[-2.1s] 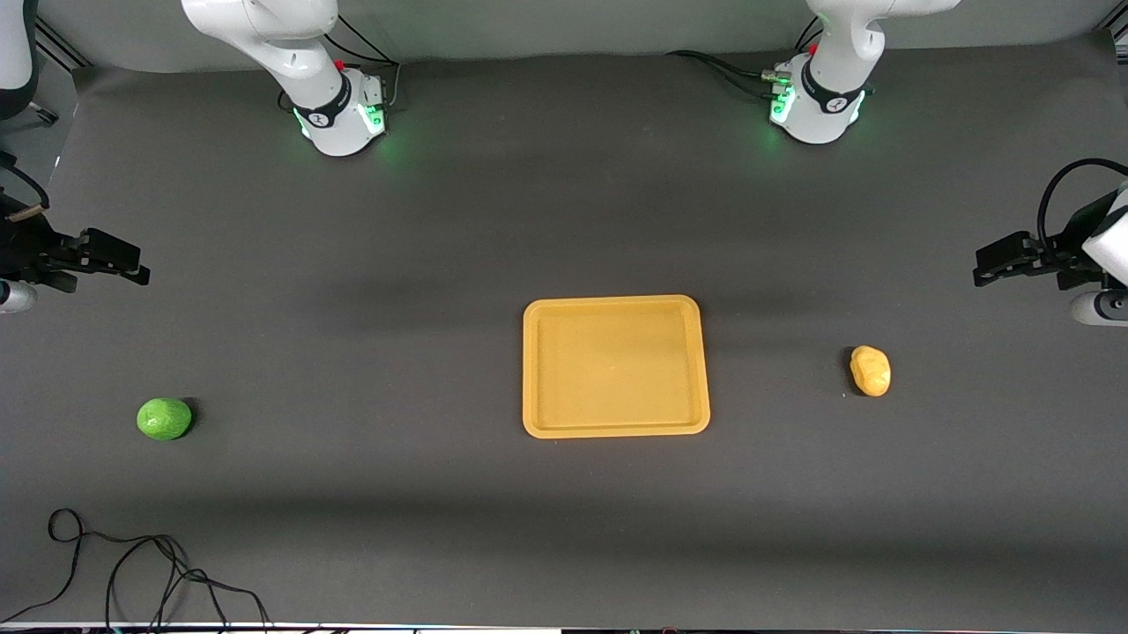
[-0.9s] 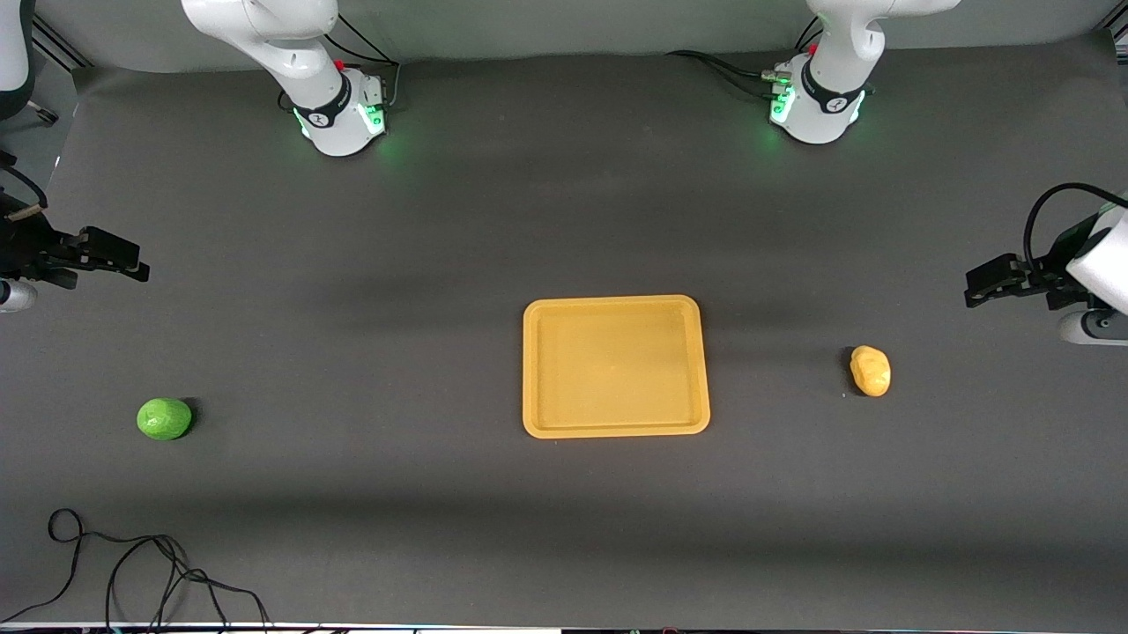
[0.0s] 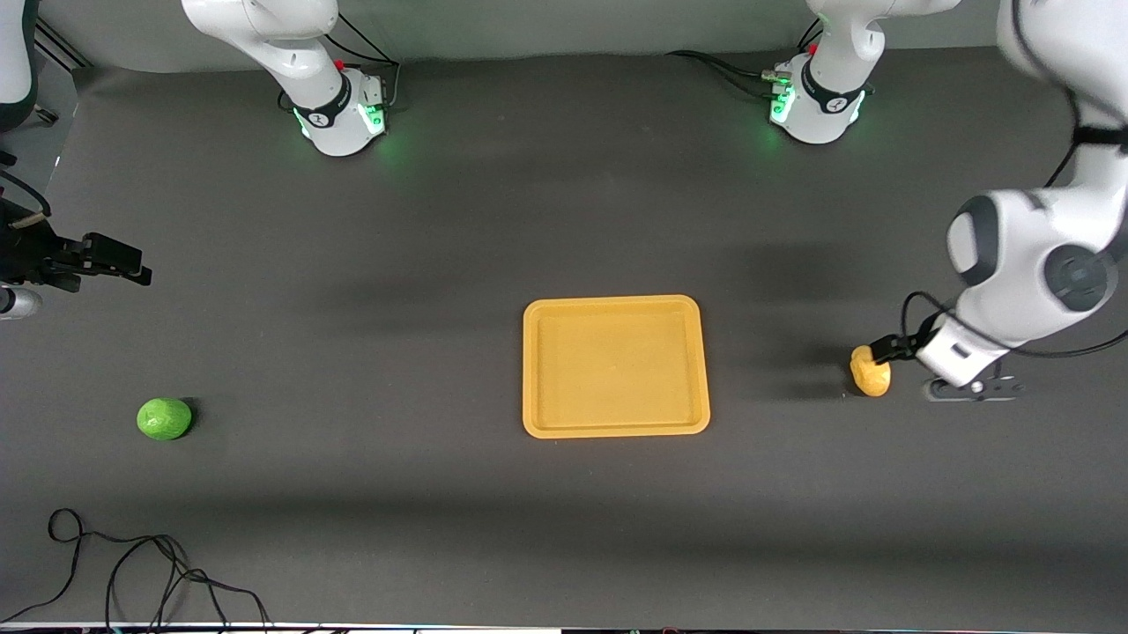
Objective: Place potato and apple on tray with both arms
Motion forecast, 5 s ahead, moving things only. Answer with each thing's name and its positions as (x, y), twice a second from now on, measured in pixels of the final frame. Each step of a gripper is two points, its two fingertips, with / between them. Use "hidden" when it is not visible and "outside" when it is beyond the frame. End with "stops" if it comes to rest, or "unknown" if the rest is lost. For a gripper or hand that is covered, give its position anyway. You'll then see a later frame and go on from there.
yellow potato: (869, 370) (869, 370) (864, 374) (788, 361) hidden hidden hidden hidden (675, 359) stops
green apple: (164, 419) (164, 419) (164, 419) (164, 419) (164, 419) (164, 419) (164, 419) (164, 419) (158, 422) (141, 431) (57, 392)
robot's left gripper: (879, 358)/(931, 357) (848, 370)/(893, 368) (855, 375)/(886, 372) (758, 361)/(792, 356) (670, 358)/(701, 356) (657, 359)/(688, 357) (656, 358)/(694, 355) (691, 379)/(740, 371) (832, 355)/(891, 348) (889, 309)/(950, 302) (928, 312)/(992, 305)
robot's right gripper: (81, 285)/(146, 279) (82, 286)/(147, 280) (65, 295)/(129, 292) (8, 326)/(74, 324) outside/(14, 340) (18, 385)/(78, 379) (99, 414)/(147, 409) (134, 422)/(178, 418) (145, 422)/(187, 417) (136, 437)/(171, 432) (29, 396)/(75, 388)

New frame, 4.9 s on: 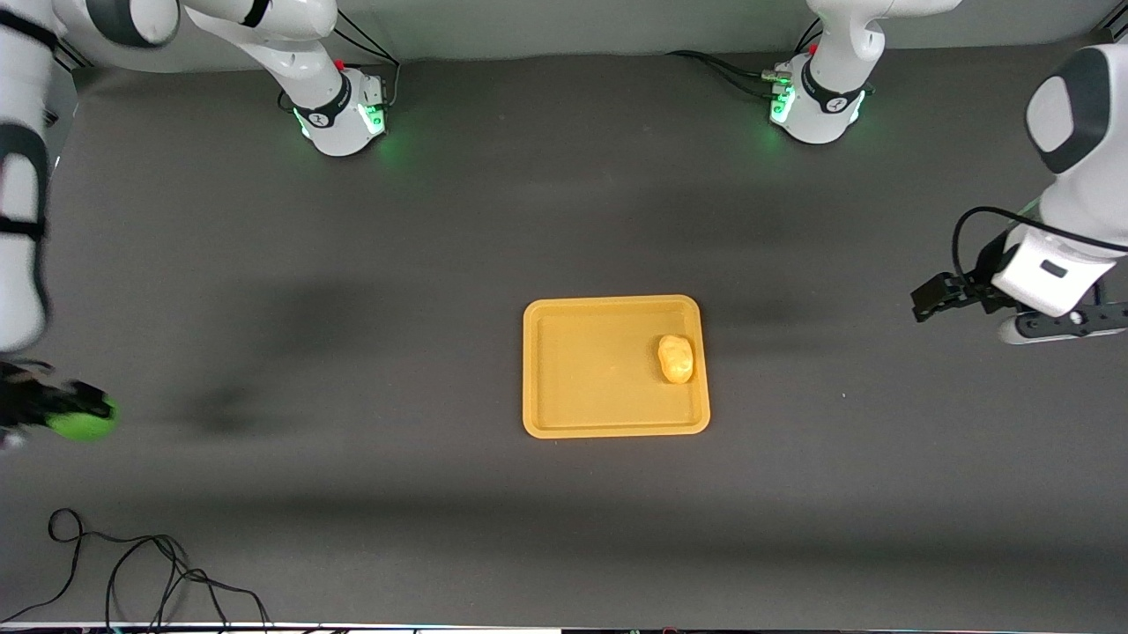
green apple: (83, 416) (119, 358) (337, 336) (540, 318) (606, 330) (606, 356) (603, 363) stops
robot's left gripper: (919, 315)/(981, 307) (940, 299)/(1007, 294) (941, 293)/(1009, 289) (945, 294)/(1015, 294) (951, 304)/(1023, 303) (955, 310)/(1027, 309) (955, 311)/(1028, 310) (962, 312)/(1037, 312) (969, 313)/(1043, 313) stops
robot's right gripper: (65, 421)/(108, 413) (47, 354)/(97, 349) (296, 338)/(345, 338) (522, 306)/(568, 306) (584, 333)/(623, 332) (589, 359)/(625, 358) (582, 367)/(621, 366) (575, 338)/(628, 339) (442, 287)/(508, 292) (254, 262)/(323, 265) (99, 270)/(166, 269)

